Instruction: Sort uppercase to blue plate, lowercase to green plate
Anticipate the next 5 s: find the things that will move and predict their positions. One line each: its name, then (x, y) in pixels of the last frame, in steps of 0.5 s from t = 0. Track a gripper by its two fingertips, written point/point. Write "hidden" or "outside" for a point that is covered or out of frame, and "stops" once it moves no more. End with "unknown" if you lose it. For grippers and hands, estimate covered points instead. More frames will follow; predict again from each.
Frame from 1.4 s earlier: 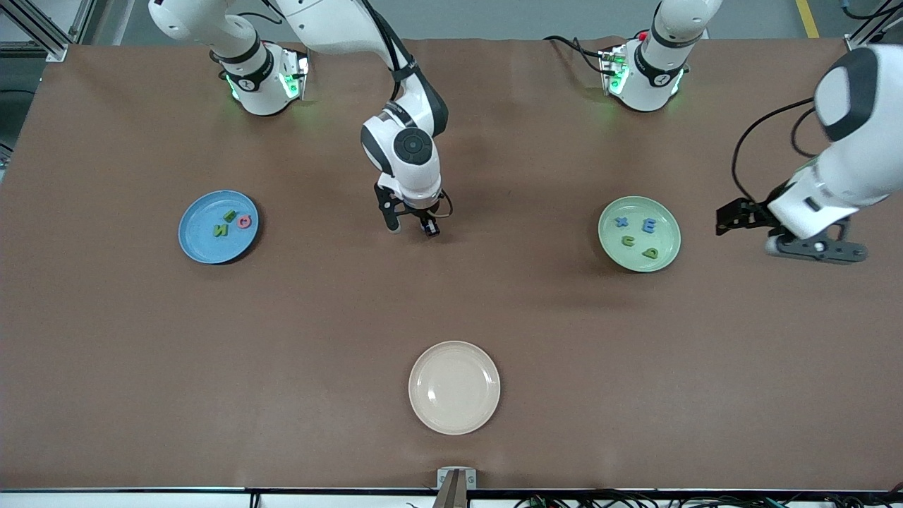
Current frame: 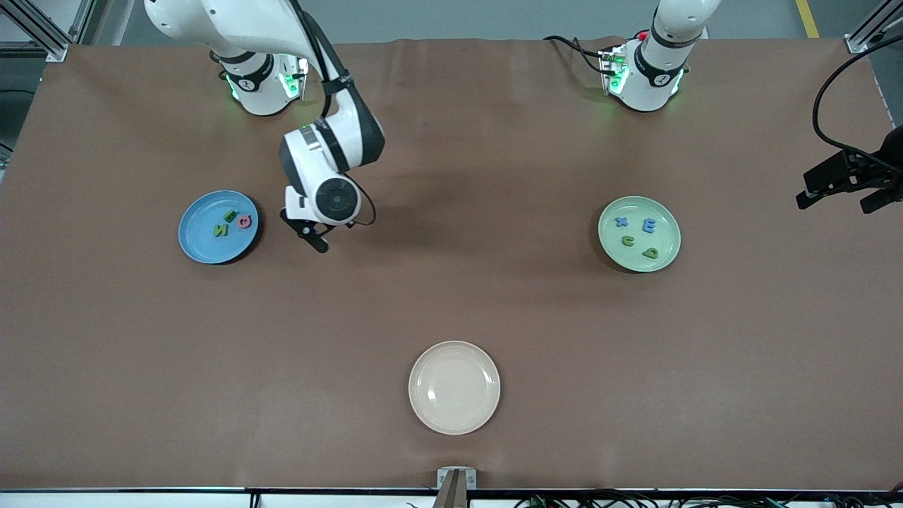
robot's left gripper: (801, 205)/(860, 208) (798, 205)/(859, 207) (806, 198)/(869, 199) (799, 183)/(859, 185) (800, 181)/(860, 182) (802, 186)/(864, 188) (800, 187)/(861, 188) (801, 190)/(862, 192) (805, 192)/(866, 193) (802, 192)/(863, 194) (809, 192)/(873, 194)
robot's right gripper: (324, 199)/(334, 208) (273, 199)/(285, 207) (239, 212)/(251, 218) (225, 216)/(238, 221) (223, 213)/(235, 218) (215, 212)/(228, 217) (186, 214)/(199, 217) (187, 216)/(200, 219) (197, 218)/(211, 221) (188, 215)/(215, 222) (178, 214)/(217, 224)

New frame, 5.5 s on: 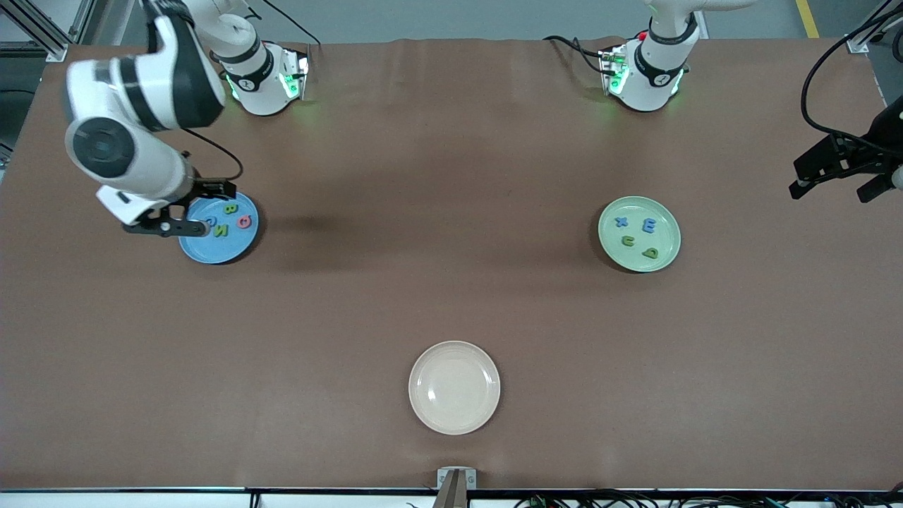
robot's right gripper: (178, 193)/(225, 196) (115, 200)/(173, 196) (75, 199)/(131, 198) (71, 199)/(128, 199) (70, 192)/(127, 191) (63, 174)/(120, 172) (76, 159)/(133, 154) (73, 163)/(131, 158) (60, 162)/(118, 159) stops

